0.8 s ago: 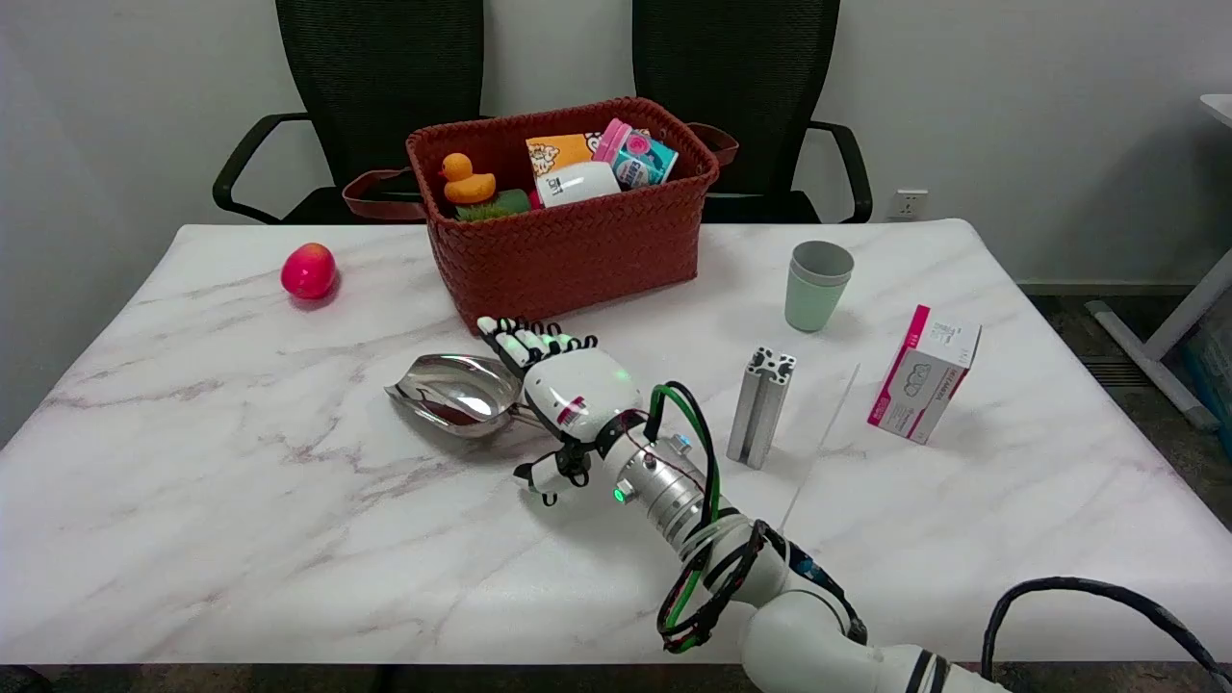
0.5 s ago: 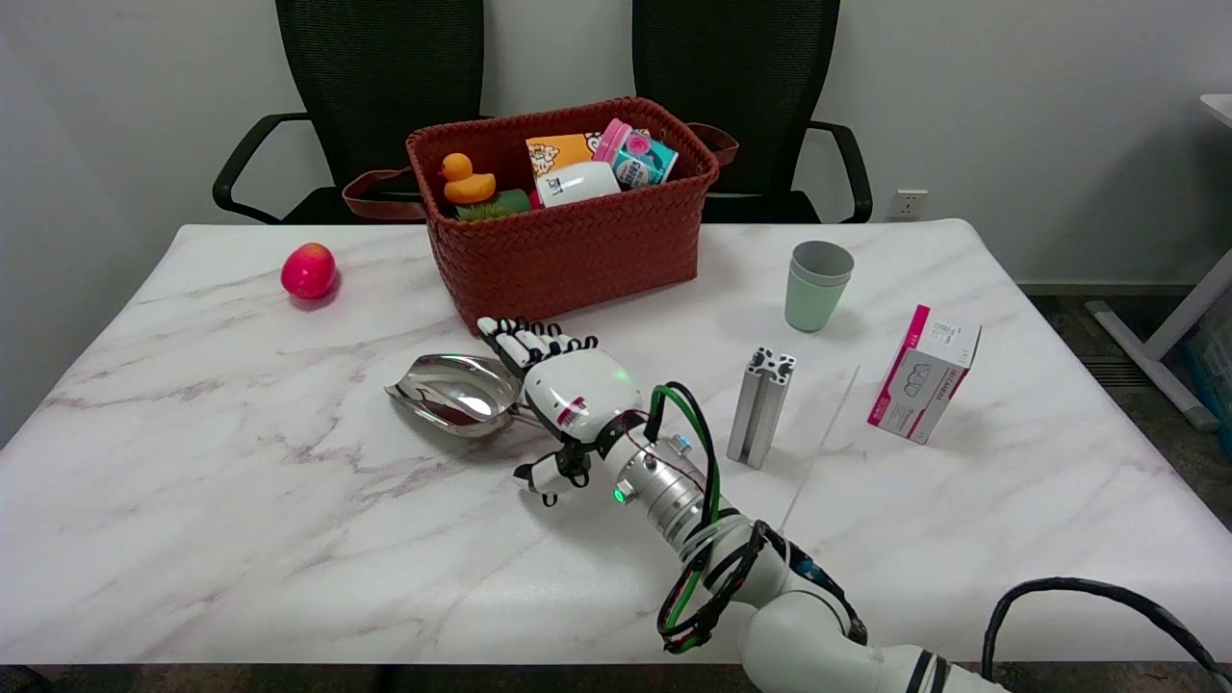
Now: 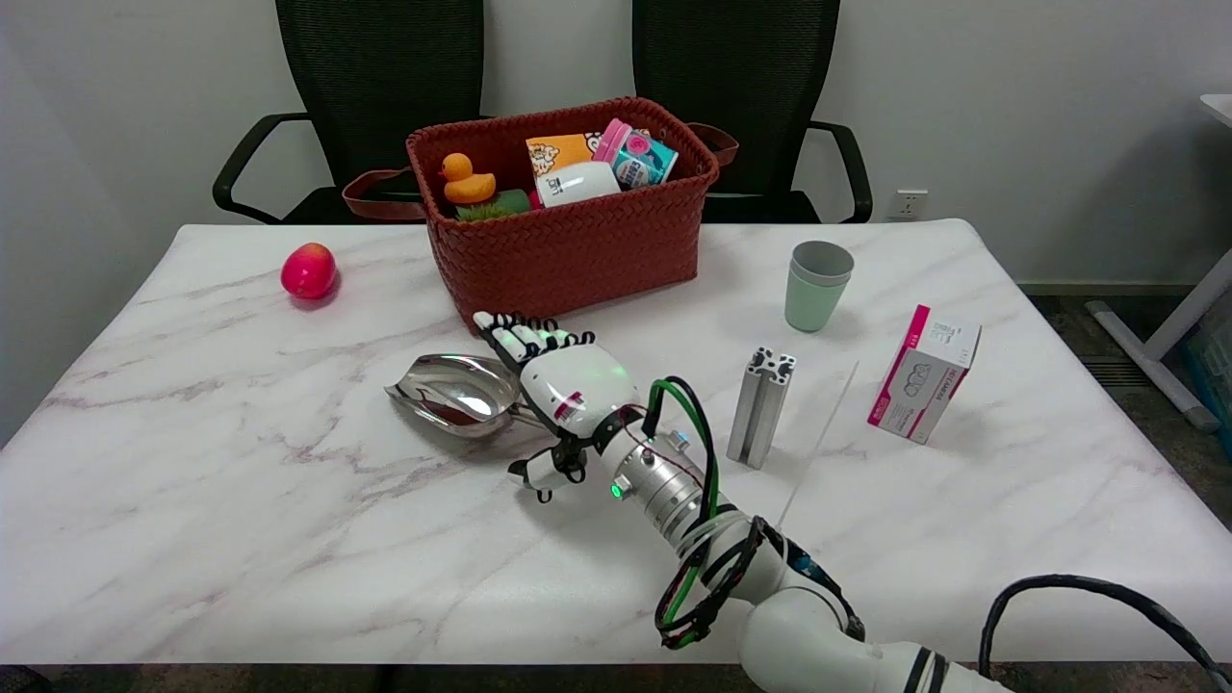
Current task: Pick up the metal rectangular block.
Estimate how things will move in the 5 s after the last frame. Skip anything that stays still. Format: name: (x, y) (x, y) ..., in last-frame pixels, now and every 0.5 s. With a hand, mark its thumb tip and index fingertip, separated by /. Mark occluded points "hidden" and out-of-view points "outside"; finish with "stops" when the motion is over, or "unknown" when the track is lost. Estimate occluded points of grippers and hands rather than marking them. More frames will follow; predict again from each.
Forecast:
white five-fingered robot hand: (512, 468)/(477, 318) (513, 437)/(501, 278) (519, 400)/(534, 230) (540, 353)/(592, 173) (583, 306)/(681, 126) (644, 278)/(780, 108) (696, 277)/(853, 133) (731, 295)/(887, 179) (735, 319)/(893, 213) (722, 329)/(864, 231) (716, 344)/(839, 252)

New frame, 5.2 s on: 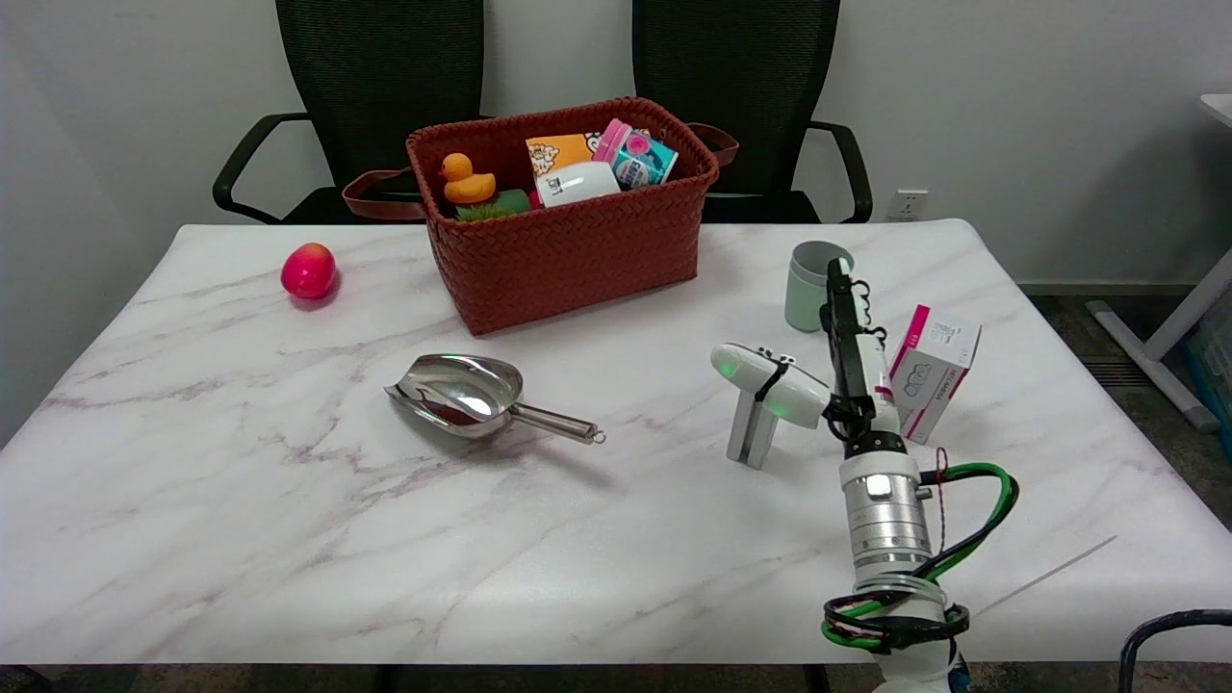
silver metal rectangular block: (760, 408) (760, 408) (760, 408) (760, 408) (760, 408) (760, 408) (760, 408) (767, 416) (773, 423) (774, 411) (768, 360)
white five-fingered robot hand: (716, 354)/(835, 262) (718, 365)/(827, 278) (723, 377)/(823, 296) (728, 382)/(820, 310) (723, 388)/(808, 318) (710, 398)/(794, 326) (700, 405)/(784, 330) (704, 400)/(742, 366) (706, 397)/(736, 387) (703, 384)/(738, 377) (695, 335)/(730, 324)

